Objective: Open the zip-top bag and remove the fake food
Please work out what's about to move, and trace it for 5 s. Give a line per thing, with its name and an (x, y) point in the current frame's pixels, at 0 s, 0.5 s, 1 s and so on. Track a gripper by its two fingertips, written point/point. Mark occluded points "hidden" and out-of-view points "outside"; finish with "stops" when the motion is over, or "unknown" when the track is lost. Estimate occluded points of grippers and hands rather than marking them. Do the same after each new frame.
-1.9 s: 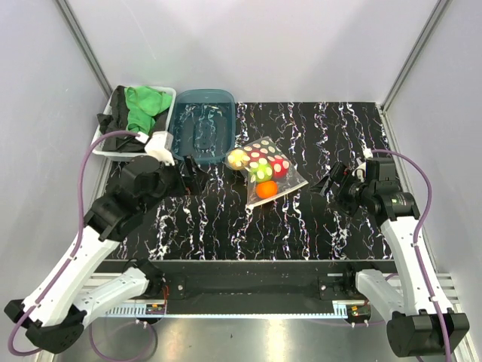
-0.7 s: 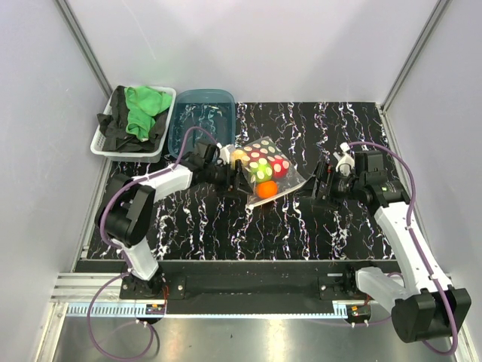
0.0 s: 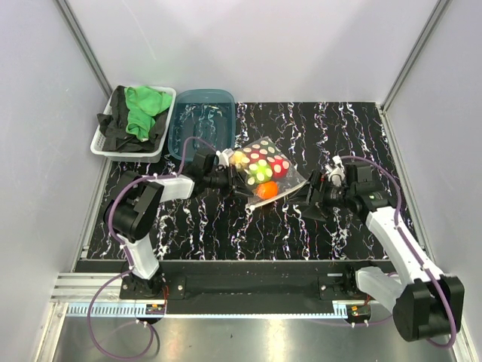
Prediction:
clear polka-dot zip-top bag: (266, 172) (271, 181) (271, 182) (273, 185) (275, 187) (274, 188) (273, 192) (270, 195) (264, 199) (268, 207) (268, 214)
fake orange: (267, 190) (281, 194) (286, 195) (289, 193) (290, 190) (289, 177) (288, 176) (289, 175) (290, 185) (291, 201) (292, 206)
fake red apple: (279, 167) (283, 181) hidden hidden hidden hidden hidden (280, 198) (281, 198) (281, 211) (282, 219)
fake green apple: (261, 171) (268, 179) (271, 179) (272, 181) (272, 183) (267, 184) hidden (272, 192) (268, 193) (266, 202) (267, 208)
fake yellow fruit: (240, 160) (248, 165) (249, 166) hidden hidden hidden hidden (250, 216) (246, 211) (240, 214) (241, 223)
fake red-yellow peach: (256, 155) (261, 168) hidden hidden hidden (261, 203) (264, 207) (267, 210) (265, 210) (260, 220) (262, 230)
robot's left gripper: (254, 196)/(254, 195) (268, 190)/(268, 190) (272, 187)/(272, 187) (277, 185)/(277, 185) (268, 196)/(268, 196) (250, 208)/(266, 218) (260, 188)/(272, 210) (273, 188)/(279, 199) (279, 187)/(279, 187) (273, 193)/(273, 193) (273, 193)/(273, 193)
robot's right gripper: (288, 201)/(301, 213) (284, 197)/(296, 209) (288, 190)/(295, 205) (288, 192)/(291, 206) (288, 196)/(288, 196) (290, 186)/(290, 186) (289, 183)/(289, 183) (288, 181)/(288, 181) (284, 177)/(290, 186) (285, 173)/(299, 171) (273, 178)/(277, 170)

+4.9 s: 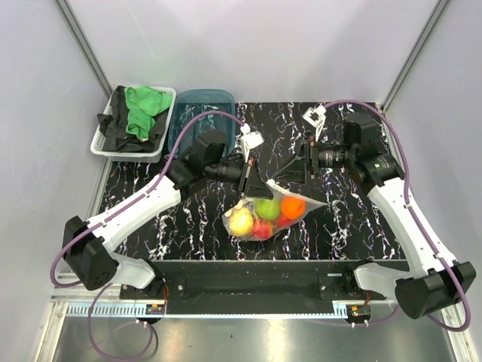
clear polka-dot zip-top bag: (268, 213) (267, 215) (268, 214) (259, 205) (243, 200) (237, 201) (240, 205) (241, 209) (242, 207) (250, 204) (254, 204)
fake orange: (292, 207) (291, 205) (291, 202) (278, 200) (256, 198) (246, 200) (247, 206) (248, 209) (248, 209) (258, 207) (261, 207)
fake red apple: (282, 218) (282, 221) (283, 218) (277, 214) (262, 213) (254, 216) (256, 221) (255, 225) (255, 224) (260, 223) (261, 223)
fake green apple: (267, 207) (267, 210) (267, 208) (257, 201) (236, 195) (228, 197) (232, 200) (235, 200) (236, 198) (247, 194) (252, 194)
fake yellow fruit: (240, 222) (242, 229) (243, 229) (233, 214) (216, 203) (210, 201) (213, 199) (216, 197) (218, 194) (229, 191) hidden
fake red-yellow peach: (261, 228) (263, 234) (264, 233) (254, 223) (236, 217) (228, 218) (229, 218) (229, 217) (229, 215) (236, 212) (239, 210)
robot's left gripper: (274, 195)/(274, 195) (274, 191)/(274, 191) (274, 192)/(274, 192) (254, 183)/(254, 183) (217, 167)/(217, 167) (217, 169)/(217, 169) (227, 182)/(227, 182) (228, 181)/(228, 181) (230, 175)/(230, 175) (244, 160)/(252, 166) (271, 185)/(273, 187)
robot's right gripper: (275, 177)/(281, 169) (270, 182)/(272, 177) (269, 179)/(269, 178) (271, 186)/(271, 186) (280, 198)/(280, 198) (284, 212)/(289, 212) (263, 183)/(273, 184) (252, 199)/(260, 197) (254, 201)/(254, 201) (268, 193)/(268, 193) (269, 195)/(269, 195)

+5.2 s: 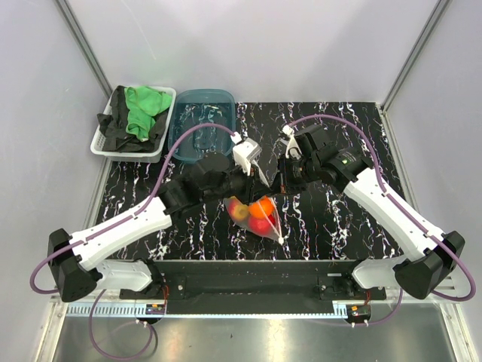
clear polka-dot zip-top bag: (255, 204) (262, 198) (266, 209) (266, 211) (268, 212) (275, 209) (286, 215) (288, 221) stops
fake orange: (261, 207) (262, 203) (267, 211) (270, 213) (269, 211) (270, 200) (240, 146) (214, 137) (214, 146) (211, 150) (211, 151)
fake red apple: (261, 223) (260, 225) (263, 229) (261, 231) (261, 230) (263, 226) (273, 230) (284, 241) stops
fake green apple: (252, 195) (266, 193) (276, 207) (277, 211) (280, 212) (283, 212) (294, 220) stops
fake yellow fruit: hidden (258, 185) hidden hidden hidden (279, 195) (290, 205) (286, 209) stops
fake red-yellow peach: (239, 210) hidden hidden hidden hidden hidden (276, 219) (281, 227) stops
robot's left gripper: (269, 188)/(271, 190) (257, 201)/(269, 213) (262, 198)/(276, 212) (265, 205)/(275, 215) (262, 202)/(272, 215) (260, 194)/(272, 205) (229, 143)/(245, 145) (206, 137)/(220, 137) (210, 144)/(223, 145) (200, 138)/(222, 139) (264, 194)/(271, 198)
robot's right gripper: (269, 195)/(269, 195) (269, 192)/(269, 192) (272, 195)/(272, 195) (277, 198)/(277, 198) (278, 203)/(278, 203) (293, 209)/(293, 209) (303, 213)/(303, 213) (302, 207)/(302, 207) (300, 206)/(300, 206) (295, 205)/(295, 205) (292, 207)/(292, 207)

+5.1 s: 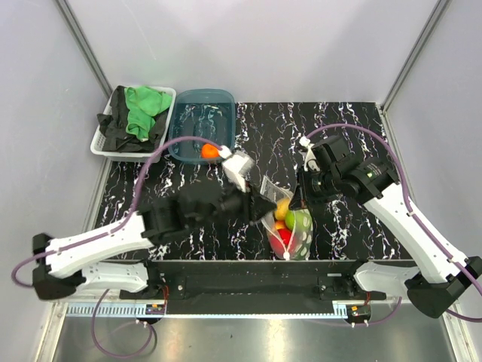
clear polka-dot zip-top bag: (288, 220) (288, 227) (289, 231) (286, 237) (285, 237) (286, 237) (287, 235) (286, 230) (288, 227) (283, 225) (284, 224)
fake red apple: (282, 241) (282, 243) (281, 245) (278, 252) (277, 253) (276, 248) (282, 230) (260, 182) (217, 133) (215, 125) (218, 136)
fake green apple: (297, 220) (296, 222) (297, 226) (300, 231) (301, 233) (301, 232) (302, 233) (300, 231) (300, 229) (297, 222) (296, 222)
fake yellow fruit: (284, 209) (287, 210) (289, 213) (290, 217) (290, 222) (290, 220) (291, 214) (288, 215) (288, 214) (284, 211) (283, 210)
robot's left gripper: (272, 201)/(278, 205) (288, 220)/(288, 220) (283, 230)/(288, 235) (277, 235)/(291, 250) (274, 238)/(287, 257) (274, 240)/(283, 252) (285, 219)/(295, 233) (255, 169)/(267, 180) (208, 125)/(221, 121) (207, 124)/(219, 118) (210, 134)/(222, 127)
robot's right gripper: (291, 207)/(291, 207) (294, 212)/(294, 212) (296, 214)/(296, 214) (298, 219)/(298, 219) (298, 223)/(298, 223) (298, 224)/(298, 224) (298, 222)/(298, 222) (300, 221)/(300, 221) (303, 218)/(303, 218) (298, 205)/(298, 205) (299, 205)/(299, 205)

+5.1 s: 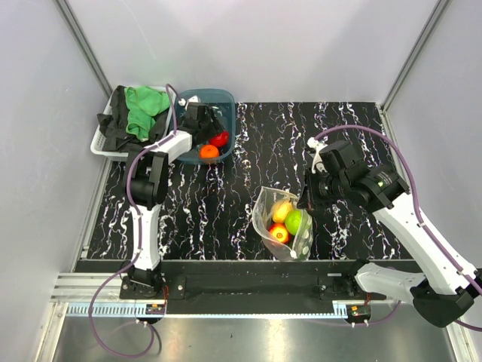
clear polka-dot zip-top bag: (284, 224) (284, 227) (290, 232) (290, 243) (293, 247) (293, 244) (276, 216) (268, 216) (271, 217) (271, 217) (270, 213)
fake green apple: (296, 222) (297, 225) (300, 231) (302, 241) (303, 245) (303, 243) (287, 215) (277, 217) (280, 221) (281, 219) (280, 206)
fake yellow fruit: (282, 210) (284, 213) (290, 216) (295, 225) (300, 228) hidden hidden hidden hidden hidden hidden
fake red-yellow peach: (279, 233) (279, 235) (282, 238) (282, 246) (284, 250) (283, 245) (266, 221) (256, 222) stops
robot's left gripper: (209, 135)/(223, 128) (214, 131)/(234, 127) (286, 218)/(297, 226) (294, 223)/(300, 228) (292, 222)/(297, 226) (298, 228)/(309, 235) (270, 196)/(284, 202) (269, 206)/(282, 211) (271, 211)/(290, 217) (276, 211)/(288, 215) (272, 197)/(285, 202)
robot's right gripper: (299, 206)/(299, 206) (302, 209)/(302, 209) (301, 221)/(301, 221) (305, 227)/(305, 227) (308, 233)/(308, 233) (309, 228)/(309, 228) (282, 194)/(282, 194) (288, 197)/(288, 197) (289, 197)/(289, 197) (290, 197)/(290, 197) (296, 199)/(296, 199)

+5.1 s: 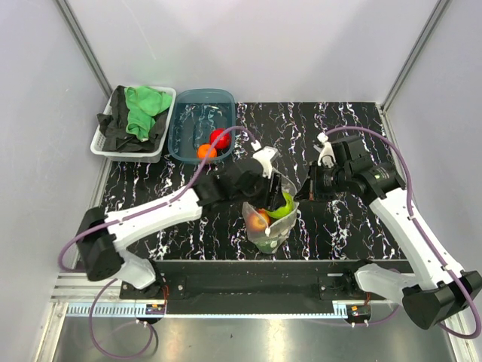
clear polka-dot zip-top bag: (270, 213) (275, 213) (278, 212) (281, 212) (284, 213) (284, 213) (284, 214) (283, 215) (283, 218) (283, 221) (282, 225)
fake green apple: (280, 204) (264, 185) (237, 128) (228, 117) (223, 114) (221, 123) stops
fake yellow fruit: hidden (277, 207) (278, 207) (282, 207) (285, 207) (285, 207) (286, 208) (287, 209) stops
fake red-yellow peach: (258, 221) (261, 222) (264, 221) (269, 223) (273, 225) (273, 225) (274, 225) (275, 225) (276, 226) (277, 227) (276, 233)
robot's left gripper: (272, 196)/(284, 202) (258, 180)/(269, 188) (226, 124)/(237, 121) (210, 106)/(219, 99) (214, 113)/(222, 105) (208, 123)/(222, 110) (227, 124)/(243, 118) (286, 194)/(290, 196) (285, 196)/(285, 196) (282, 209)/(285, 211) (270, 220)/(287, 227)
robot's right gripper: (296, 199)/(296, 199) (303, 211)/(303, 211) (306, 208)/(306, 208) (308, 205)/(308, 205) (306, 202)/(306, 202) (305, 201)/(305, 201) (307, 205)/(307, 205) (302, 203)/(302, 203) (299, 203)/(299, 203) stops

